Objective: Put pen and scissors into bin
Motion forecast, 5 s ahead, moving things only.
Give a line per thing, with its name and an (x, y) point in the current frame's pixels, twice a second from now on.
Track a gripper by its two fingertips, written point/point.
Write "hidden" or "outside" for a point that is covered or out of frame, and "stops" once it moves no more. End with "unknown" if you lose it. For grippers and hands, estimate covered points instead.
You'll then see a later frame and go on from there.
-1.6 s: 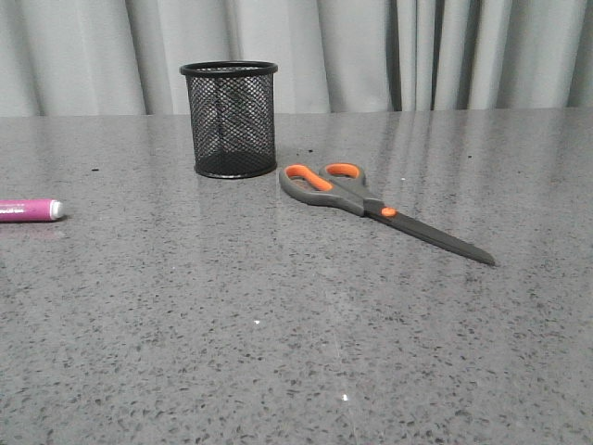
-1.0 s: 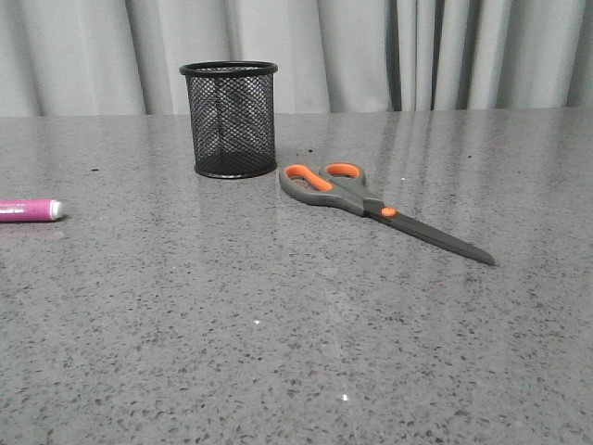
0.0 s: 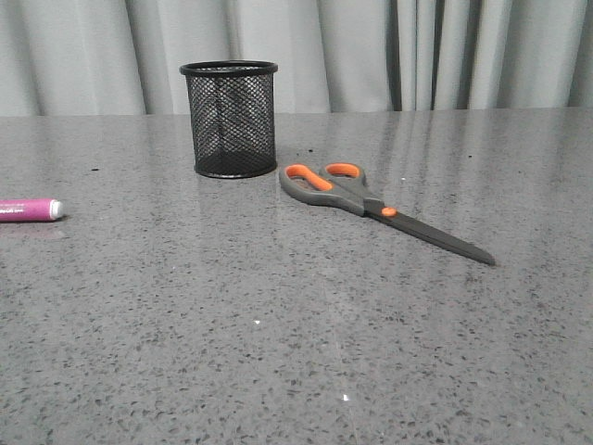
pink pen: (28, 210) (28, 210) (28, 210) (28, 210) (28, 210) (44, 179) (84, 100) (124, 20) (218, 11) (232, 48) (228, 94)
robot's left gripper: outside outside outside outside outside (38, 240)/(22, 260) (64, 253)/(59, 261) outside outside (279, 35)/(284, 35) (266, 8)/(297, 7)

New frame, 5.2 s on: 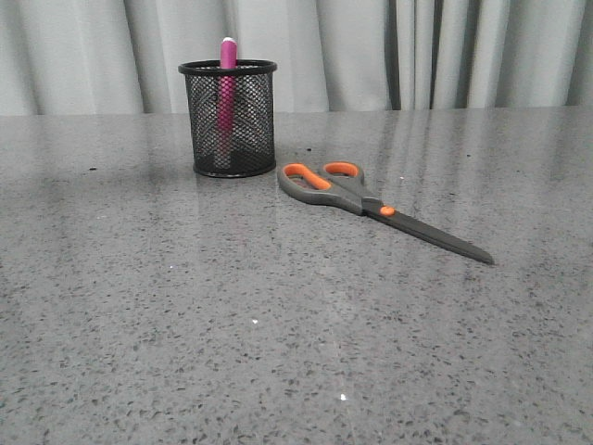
grey and orange scissors: (372, 206) (372, 206) (372, 206) (372, 206) (374, 156) (376, 78) (378, 19) hidden (224, 36) (225, 73) (216, 72)
robot's right gripper: outside (347, 46)/(401, 32) (329, 143)/(388, 128) (327, 209)/(389, 185) (348, 204)/(390, 193) (363, 200)/(384, 195) outside outside outside (207, 54)/(229, 55) (196, 43)/(248, 48)

